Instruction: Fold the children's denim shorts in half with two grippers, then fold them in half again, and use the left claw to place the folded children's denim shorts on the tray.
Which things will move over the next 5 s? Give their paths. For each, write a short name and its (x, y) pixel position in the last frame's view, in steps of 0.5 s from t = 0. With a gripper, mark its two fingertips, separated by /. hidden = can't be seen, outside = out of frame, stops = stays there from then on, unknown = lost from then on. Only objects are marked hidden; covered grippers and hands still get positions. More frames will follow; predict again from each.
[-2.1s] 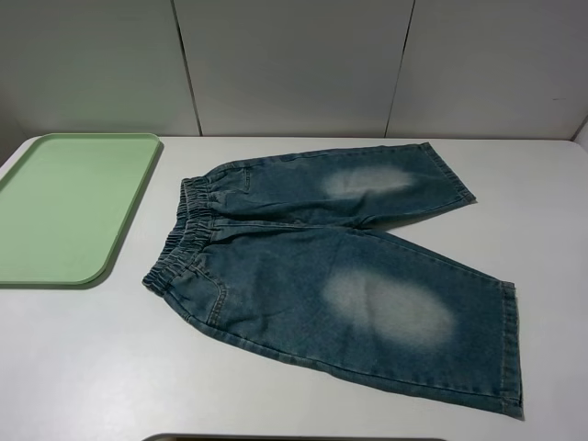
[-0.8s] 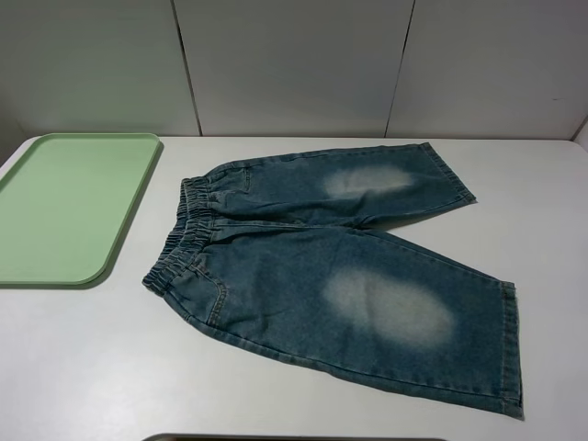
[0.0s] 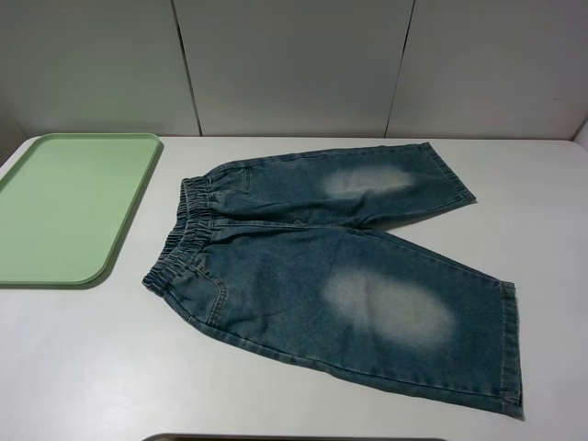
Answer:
left gripper: outside outside (65, 230)/(26, 136) (124, 239)/(93, 171) (145, 262)/(123, 208) (163, 286)/(152, 245) (177, 298)/(171, 266) (184, 287)/(176, 258) (186, 286)/(177, 256) (183, 288)/(175, 259) (181, 290)/(174, 261)
right gripper: outside outside (525, 243)/(586, 161) (470, 298)/(504, 211) (466, 325)/(493, 254) (463, 351)/(485, 296) (463, 377)/(474, 333) (462, 403)/(465, 357) (460, 403)/(462, 358) (455, 388)/(456, 359) (450, 373)/(449, 359)

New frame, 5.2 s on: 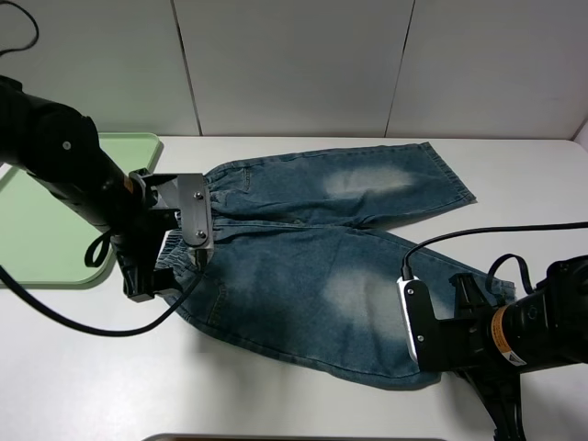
blue denim shorts: (341, 266) (341, 266) (341, 265) (341, 264) (334, 253) (331, 237) (331, 217) (331, 196) (307, 177) (305, 184) (305, 185)
left gripper: (180, 291)/(173, 262) (178, 322)/(176, 283) (181, 308)/(181, 285) (184, 291)/(185, 283) (187, 286)/(187, 278) (190, 264)/(191, 258) (193, 223)/(194, 217) (195, 176)/(197, 171) (172, 168)/(175, 163) (182, 184)/(185, 179) (186, 180)/(188, 169)
right gripper: (447, 367)/(447, 359) (447, 367)/(447, 359) (447, 367)/(447, 359) (447, 367)/(446, 359) (428, 318)/(428, 310) (424, 268)/(424, 261) (431, 228)/(432, 221) (440, 189)/(440, 182) (424, 157)/(425, 149) (412, 151)/(413, 144) (401, 140)/(401, 132)

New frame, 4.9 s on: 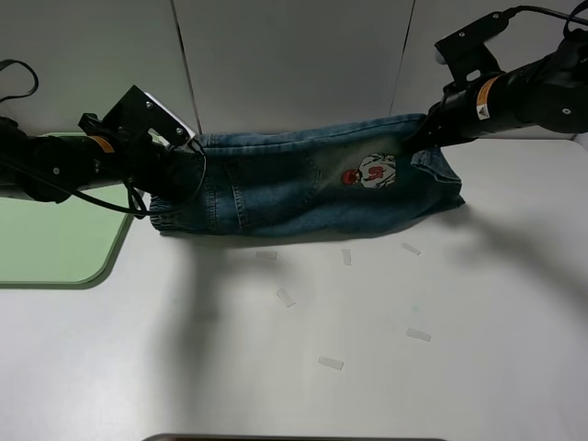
left gripper: (186, 183)/(188, 177) (185, 164)/(183, 125) (172, 119)/(172, 84) (136, 41)/(144, 14) outside outside outside outside outside outside outside
right gripper: (404, 147)/(406, 141) (387, 107)/(378, 87) (407, 88)/(396, 67) outside outside outside outside outside outside outside outside

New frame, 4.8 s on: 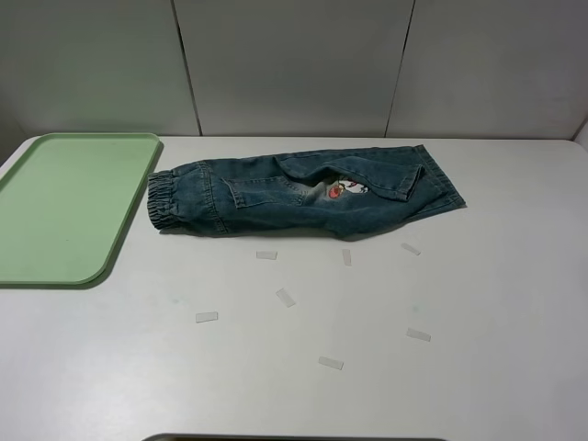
right gripper: outside outside outside outside (396, 120)/(461, 117) (394, 145)/(449, 136) (408, 156)/(460, 155) (412, 156)/(459, 162) (416, 175)/(462, 180) (409, 179)/(453, 182) (408, 186)/(436, 189)

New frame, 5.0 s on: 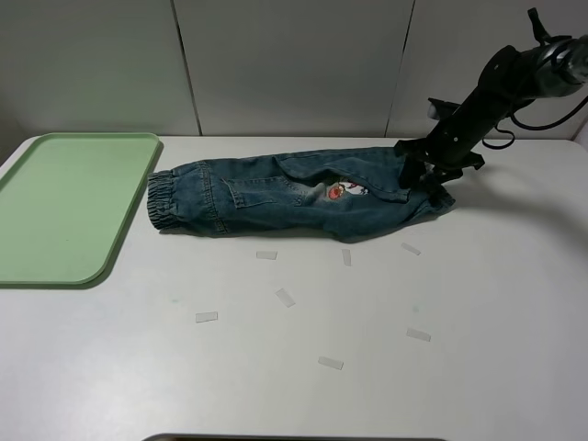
blue denim shorts: (303, 194) (345, 194) (387, 195) (378, 196) (340, 197) (331, 195) (323, 195) (323, 201) stops
right gripper: (404, 186)/(433, 190) (448, 175)/(468, 178) (492, 164)/(503, 165) (444, 157)/(452, 156) (347, 152)/(355, 151) (315, 151)/(324, 150) (285, 150)/(299, 147) (262, 148)/(311, 138) (256, 150)/(315, 137) (266, 167)/(323, 159) (275, 192)/(330, 192)

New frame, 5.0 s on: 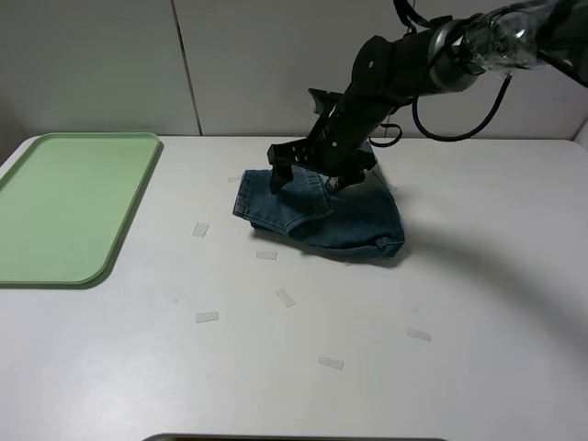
right gripper: (275, 192)/(330, 192) (254, 202)/(319, 196) (193, 185)/(254, 172) (191, 193)/(250, 174) (299, 165)/(359, 149) (432, 128)/(499, 114) (513, 112)/(583, 101) outside outside outside outside

